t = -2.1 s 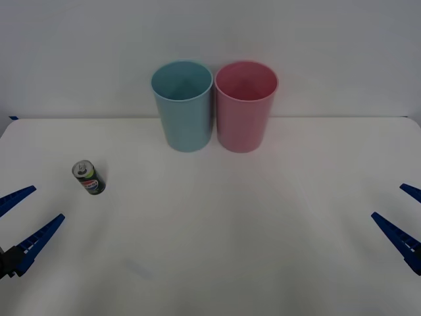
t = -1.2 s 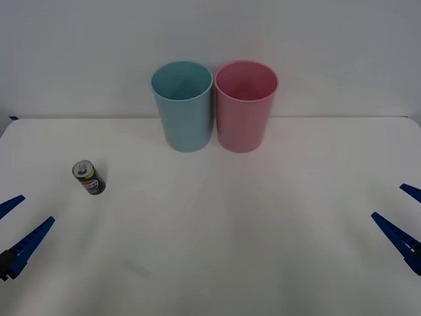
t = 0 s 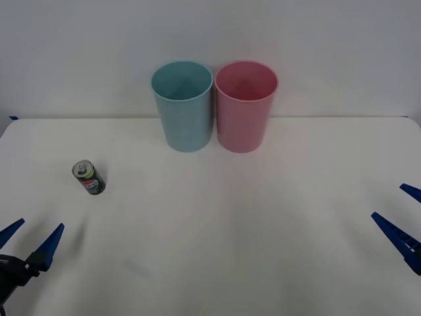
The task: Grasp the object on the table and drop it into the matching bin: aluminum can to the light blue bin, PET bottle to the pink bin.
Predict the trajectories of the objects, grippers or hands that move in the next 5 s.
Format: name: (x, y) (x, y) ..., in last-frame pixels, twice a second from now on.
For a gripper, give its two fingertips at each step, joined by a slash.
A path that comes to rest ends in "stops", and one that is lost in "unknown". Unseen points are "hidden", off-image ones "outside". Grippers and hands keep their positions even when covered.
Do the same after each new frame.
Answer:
black Pepsi can: (89, 177) (89, 177) (89, 177) (89, 177) (89, 177) (89, 177) (88, 178) (83, 178) (72, 163) (65, 132) (59, 102)
robot's left gripper: (59, 227)/(22, 222) (69, 215)/(33, 213) (82, 201)/(47, 199) (95, 188)/(62, 185) (105, 178)/(74, 176) (109, 173)/(78, 171) (100, 172)/(87, 171) (92, 174)/(90, 173) (81, 161)/(79, 161) (74, 124)/(71, 124) (69, 94)/(67, 94)

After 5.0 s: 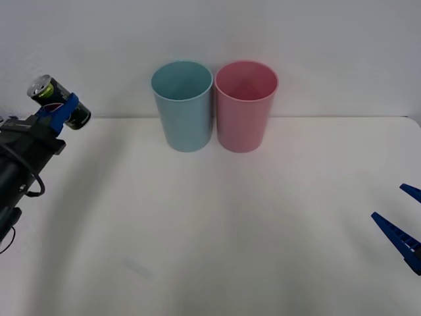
black Pepsi can: (59, 102) (94, 74) (120, 62) (145, 51) (171, 41) (177, 77) (184, 113) (186, 117) hidden hidden hidden
robot's left gripper: (69, 94)/(67, 94) (102, 66)/(100, 66) (145, 49)/(143, 48) (171, 41)/(169, 41) (181, 36)/(179, 35) (186, 36)/(172, 33) (192, 43)/(160, 35) (158, 58)/(127, 51) (99, 85)/(66, 76) (63, 127)/(30, 112) (33, 170)/outside

